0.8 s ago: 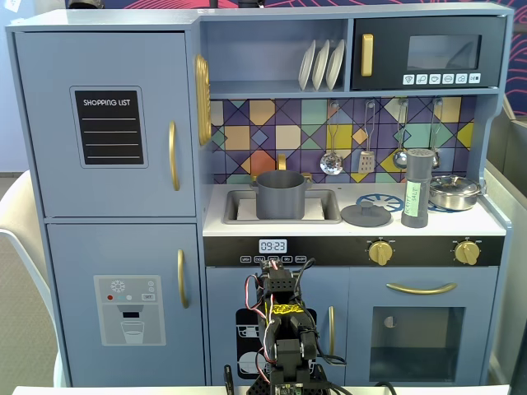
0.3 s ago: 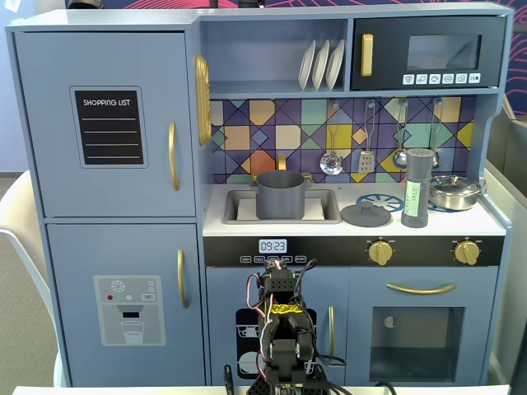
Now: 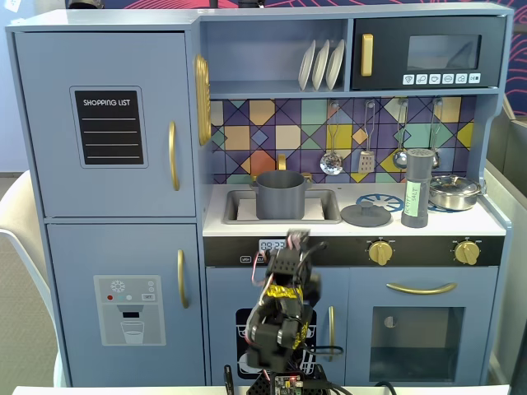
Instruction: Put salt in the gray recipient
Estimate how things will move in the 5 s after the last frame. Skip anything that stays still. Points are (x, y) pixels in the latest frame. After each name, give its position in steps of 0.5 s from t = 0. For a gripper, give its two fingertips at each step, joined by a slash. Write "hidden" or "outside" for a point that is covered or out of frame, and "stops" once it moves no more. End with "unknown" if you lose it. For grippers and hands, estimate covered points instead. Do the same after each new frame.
gray salt shaker with green label: (417, 188) (417, 188) (417, 188) (417, 188) (415, 186) (403, 170) (325, 134) (258, 130) (255, 129) (251, 129) (272, 130)
black robot gripper: (306, 273)/(315, 276) (371, 216)/(381, 219) (390, 199)/(409, 202) (405, 184)/(432, 187) (408, 176)/(435, 179) (396, 159)/(422, 167) (325, 121)/(331, 146) (268, 118)/(259, 141) (266, 117)/(255, 140) (263, 116)/(252, 139) (281, 119)/(275, 138)

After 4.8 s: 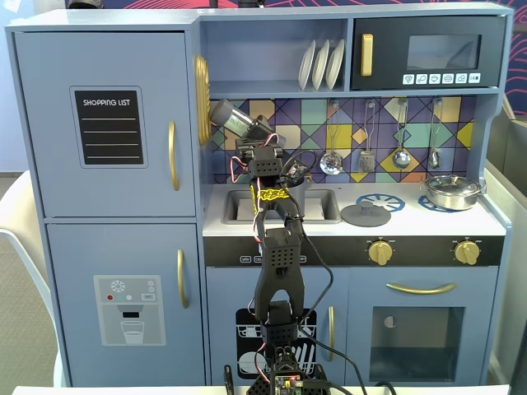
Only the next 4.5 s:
gray salt shaker with green label: (249, 128) (306, 133) (362, 138) (400, 150) (410, 172) (417, 189) stops
black robot gripper: (262, 116)/(250, 139) (309, 123)/(313, 137) (357, 130)/(376, 136) (390, 142)/(418, 143) (401, 163)/(428, 165) (400, 182)/(425, 184) (353, 193)/(369, 196) (318, 211)/(329, 214) (301, 240)/(310, 242) (284, 268)/(292, 269)

